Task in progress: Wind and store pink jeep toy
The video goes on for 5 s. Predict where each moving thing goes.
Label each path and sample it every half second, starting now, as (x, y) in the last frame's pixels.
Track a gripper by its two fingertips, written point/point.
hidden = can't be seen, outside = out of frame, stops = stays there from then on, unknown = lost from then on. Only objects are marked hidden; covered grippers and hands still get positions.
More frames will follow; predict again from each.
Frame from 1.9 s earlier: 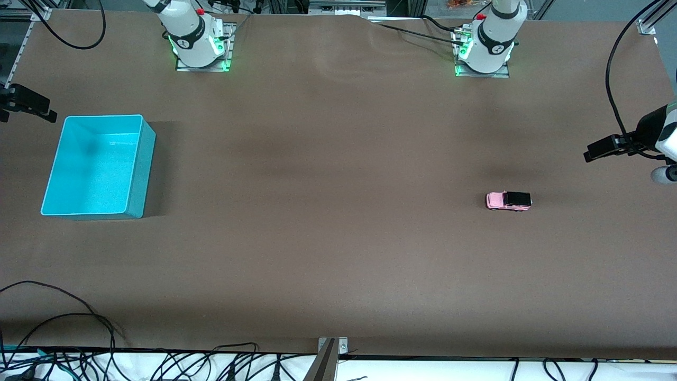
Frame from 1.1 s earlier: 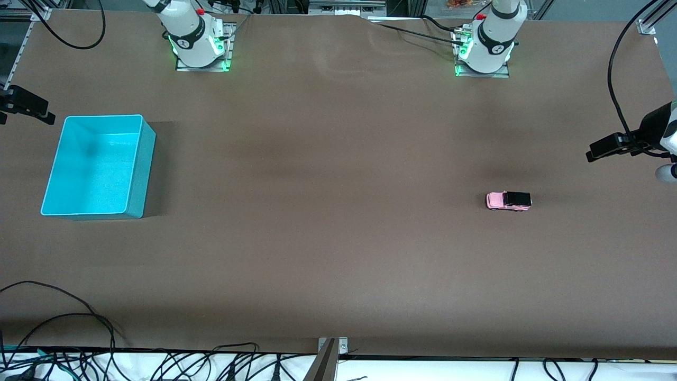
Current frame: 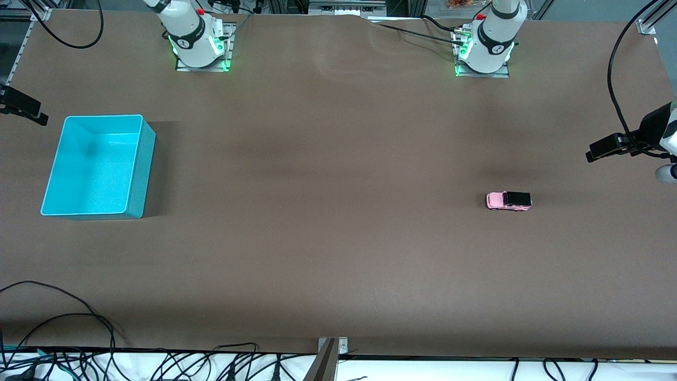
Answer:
robot's left gripper: (589, 157)/(629, 152) (589, 157)/(629, 152) (589, 157)/(629, 152) (589, 157)/(629, 152) (587, 157)/(627, 152) (586, 157)/(626, 152) (583, 157)/(623, 152) (577, 158)/(617, 154) stops

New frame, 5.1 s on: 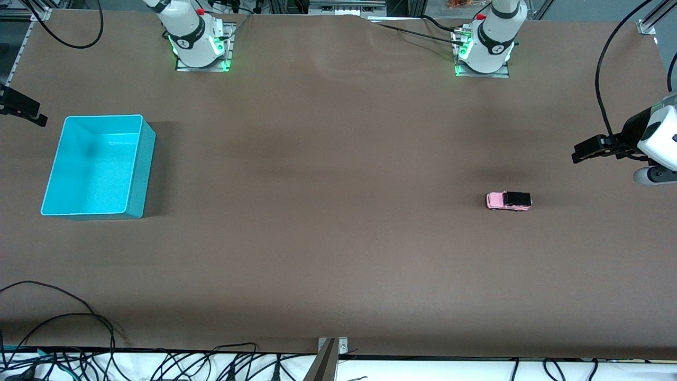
robot's left gripper: (575, 158)/(615, 154) (575, 158)/(615, 155) (574, 159)/(614, 155) (572, 160)/(611, 157) (572, 160)/(611, 157) (572, 160)/(611, 157) (572, 160)/(611, 157) (571, 160)/(610, 157) (571, 161)/(610, 157) (568, 174)/(599, 155) (565, 196)/(578, 163)

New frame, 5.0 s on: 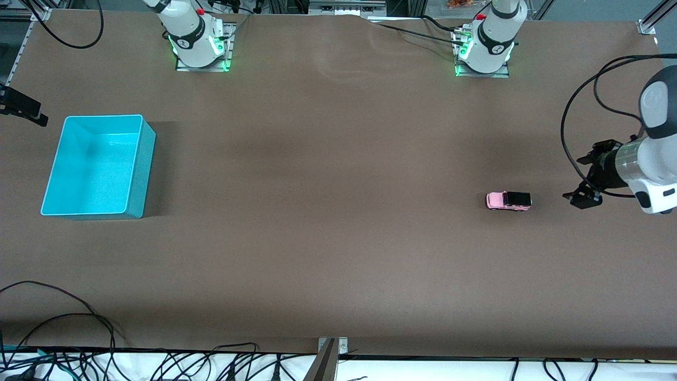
pink jeep toy: (509, 201) (509, 201) (509, 201) (509, 201) (509, 201) (508, 204) (500, 207) (483, 207) (466, 205) (466, 206) (480, 207)
robot's left gripper: (565, 196)/(578, 163) (549, 208)/(548, 176) (534, 211)/(530, 182) (524, 211)/(520, 184) (518, 217)/(515, 190) (515, 212)/(513, 195) (508, 212)/(507, 198) (487, 213)/(485, 199) (469, 211)/(468, 197) (469, 211)/(468, 197) (484, 213)/(482, 198)

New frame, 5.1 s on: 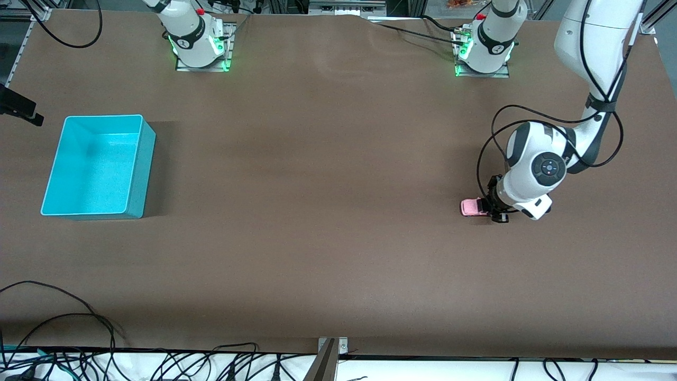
pink jeep toy: (482, 207) (510, 208) (524, 208) (508, 209) (476, 210) (427, 210) (365, 211) (296, 212) (234, 212) (190, 211) (162, 211)
robot's left gripper: (489, 213)/(487, 199) (517, 214)/(515, 200) (531, 215)/(528, 201) (535, 227)/(531, 201) (545, 233)/(544, 203) (565, 230)/(577, 198) (576, 211)/(610, 194) (592, 200)/(633, 195) (590, 197)/(632, 195) (586, 196)/(628, 195) (587, 186)/(629, 184)

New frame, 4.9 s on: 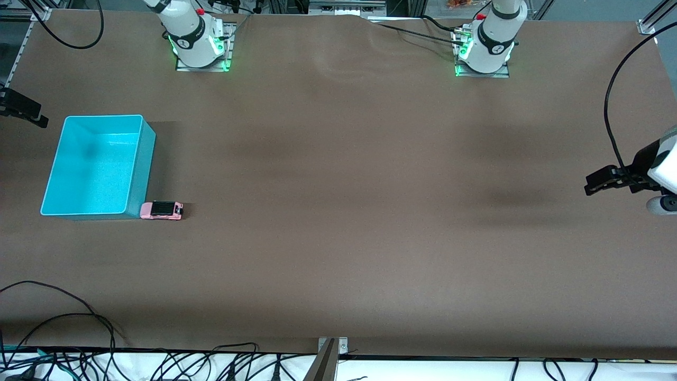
robot's left gripper: (588, 190)/(629, 188) (586, 175)/(628, 172) (584, 174)/(626, 172) (575, 174)/(617, 173) stops
robot's right gripper: (0, 122)/(44, 124) (22, 130)/(65, 129) (37, 133)/(78, 132) (52, 127)/(92, 128) (67, 136)/(105, 137) (104, 148)/(138, 149) (128, 155)/(159, 156) (132, 151)/(162, 152) (141, 159)/(169, 161) (147, 179)/(172, 186) (153, 186)/(171, 201)

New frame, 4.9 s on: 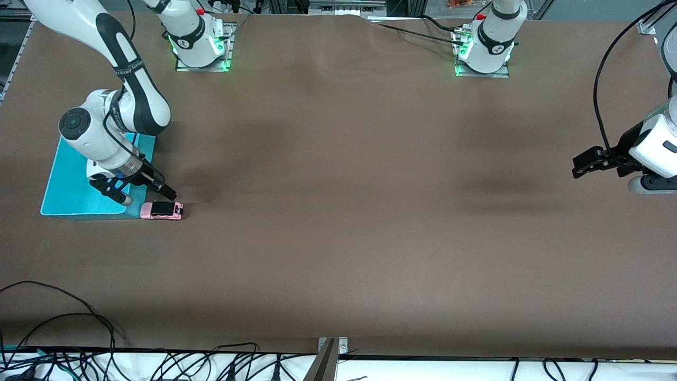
pink jeep toy: (162, 211) (162, 211) (162, 211) (162, 211) (162, 211) (158, 216) (159, 208) (144, 189) (92, 163) (103, 167) (109, 166)
robot's right gripper: (152, 185)/(172, 198) (152, 192)/(165, 211) (155, 196)/(164, 217) (160, 197)/(166, 219) (163, 202)/(166, 221) (162, 209)/(163, 223) (161, 201)/(165, 214) (148, 183)/(157, 194) (86, 156)/(101, 162) (97, 161)/(112, 166) (104, 161)/(119, 166)

